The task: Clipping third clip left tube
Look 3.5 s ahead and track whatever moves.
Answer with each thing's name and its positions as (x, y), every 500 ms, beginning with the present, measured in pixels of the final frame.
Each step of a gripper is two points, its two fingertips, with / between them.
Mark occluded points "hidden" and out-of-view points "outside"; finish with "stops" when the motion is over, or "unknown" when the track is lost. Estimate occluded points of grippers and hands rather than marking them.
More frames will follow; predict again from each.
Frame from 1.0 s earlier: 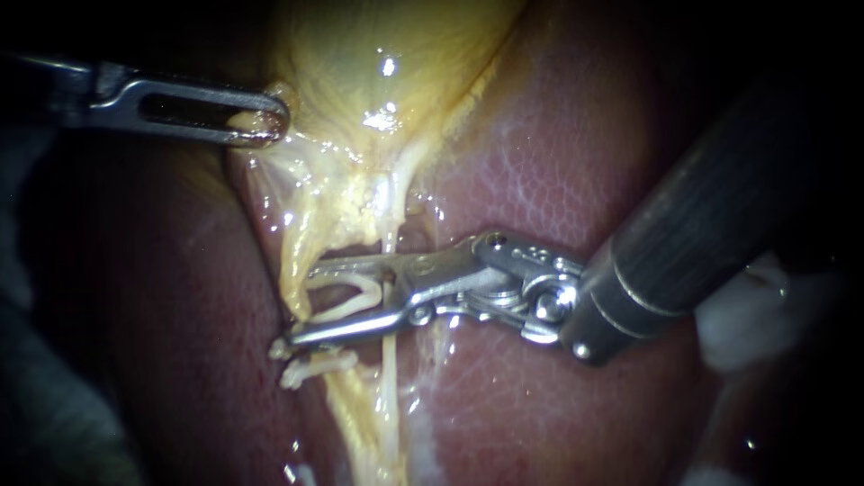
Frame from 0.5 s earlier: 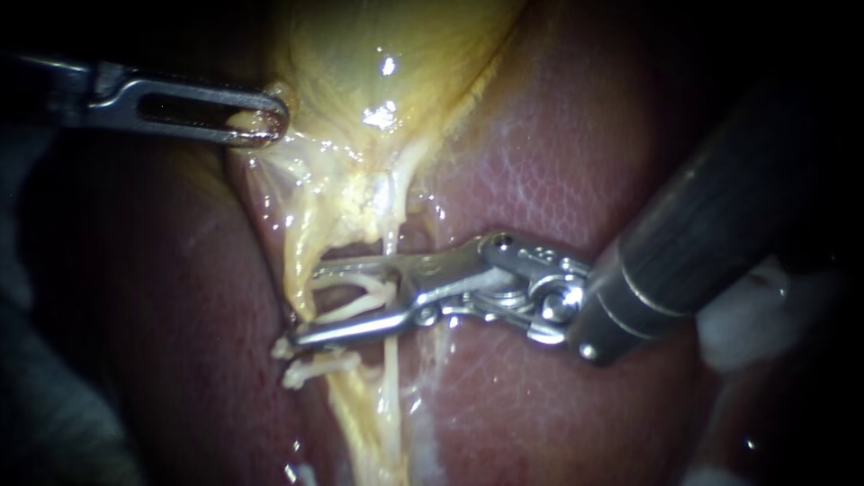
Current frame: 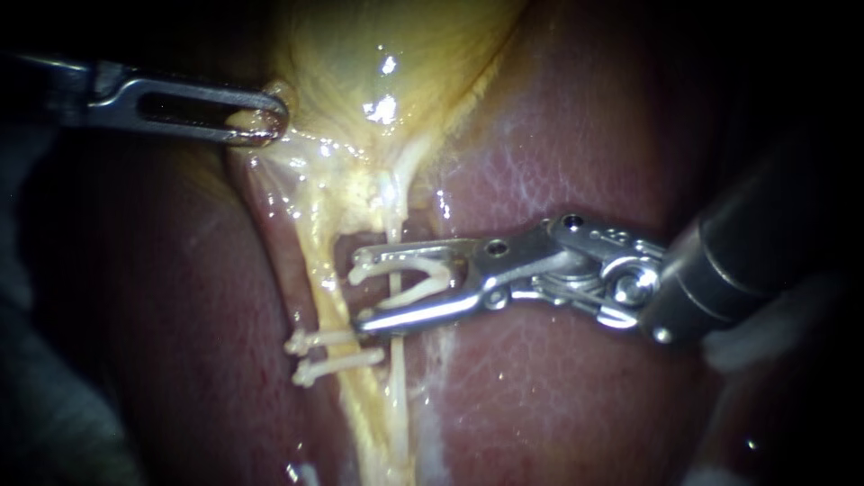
white surgical clip: (400, 283) (420, 283) (409, 283) (390, 284) (342, 294) (316, 289) (319, 275) (321, 271)
right gripper: (354, 257)/(355, 325) (373, 255)/(374, 327) (365, 257)/(367, 321) (349, 262)/(352, 318) (298, 277)/(302, 329) (267, 272)/(277, 323) (267, 260)/(278, 309) (268, 261)/(274, 289)

